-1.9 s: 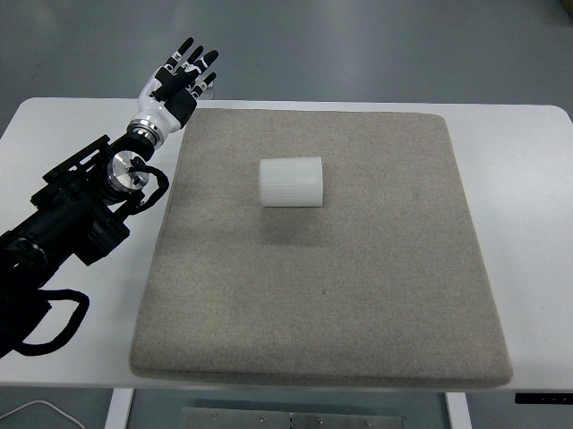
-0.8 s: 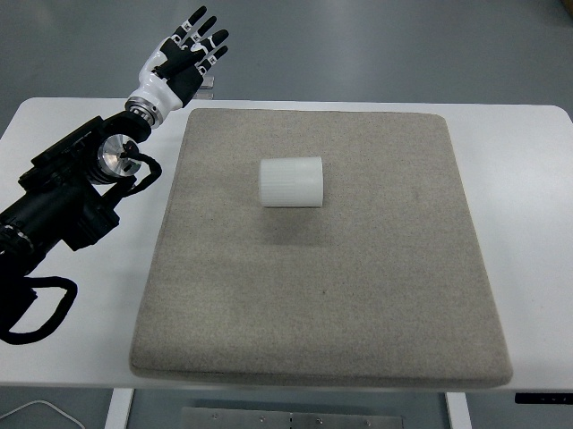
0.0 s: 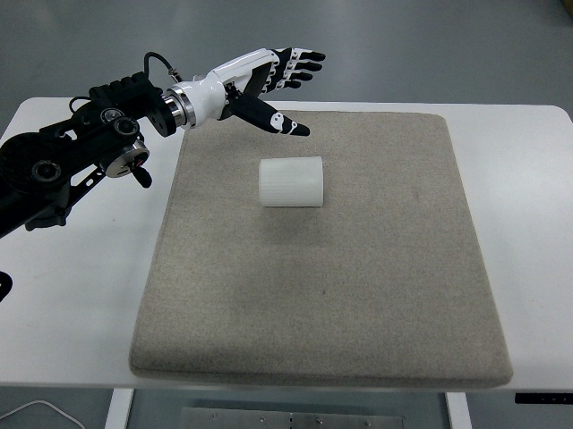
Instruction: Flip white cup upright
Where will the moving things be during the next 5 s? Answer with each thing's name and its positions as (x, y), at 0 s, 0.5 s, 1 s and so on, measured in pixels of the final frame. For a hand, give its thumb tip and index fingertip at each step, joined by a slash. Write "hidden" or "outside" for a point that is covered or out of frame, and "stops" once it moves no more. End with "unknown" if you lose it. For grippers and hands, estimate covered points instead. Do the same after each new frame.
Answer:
white cup: (291, 182) (291, 182) (291, 182) (291, 182) (291, 182) (291, 174) (290, 163) (300, 142) (269, 109) (230, 83) (199, 83)
black and white robot hand: (309, 132)/(324, 56) (312, 174)/(325, 109) (318, 196)/(337, 133) (309, 198)/(329, 136) (309, 208)/(330, 147) (310, 201)/(330, 143) (311, 190)/(329, 136) (320, 162)/(334, 109) (278, 124)/(292, 65) (232, 92)/(241, 30) (200, 87)/(201, 29)

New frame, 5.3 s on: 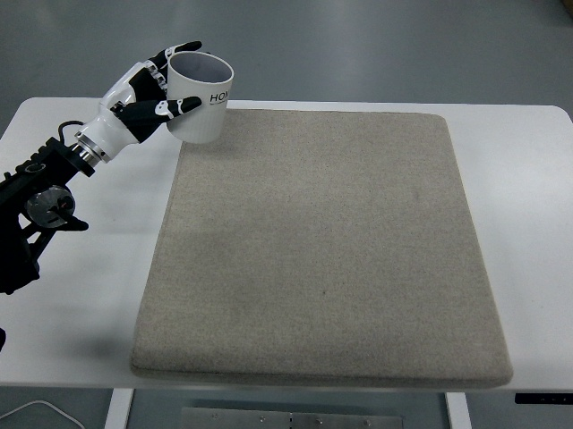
white cup: (199, 97) (218, 115) (218, 130) (217, 145) (220, 156) (237, 157) (253, 164) (250, 173) (249, 174) (247, 179) (244, 186)
black and white robot hand: (201, 101)/(201, 44) (219, 118)/(220, 62) (219, 134)/(221, 78) (219, 151)/(221, 95) (222, 164)/(225, 108) (239, 165)/(244, 109) (256, 174)/(263, 117) (252, 183)/(259, 125) (252, 184)/(258, 123) (247, 175)/(252, 111) (240, 159)/(243, 93)

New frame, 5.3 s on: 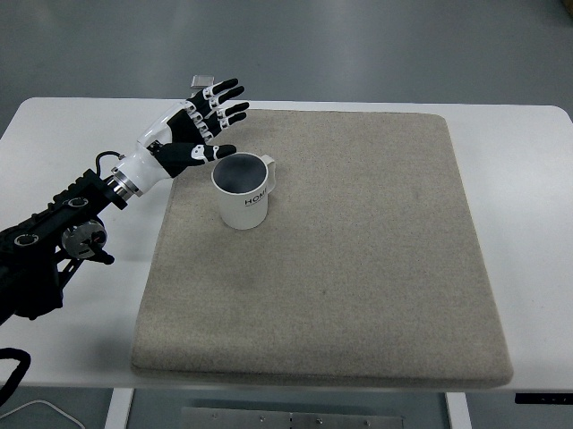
black and white robot hand: (235, 149)/(237, 81) (219, 105)/(210, 50) (203, 61)/(183, 19) (194, 36)/(171, 7) (195, 39)/(183, 23) (191, 43)/(179, 36) (176, 41)/(167, 40) (177, 41)/(163, 47) (182, 28)/(160, 35) (192, 26)/(164, 30) (196, 31)/(166, 34)

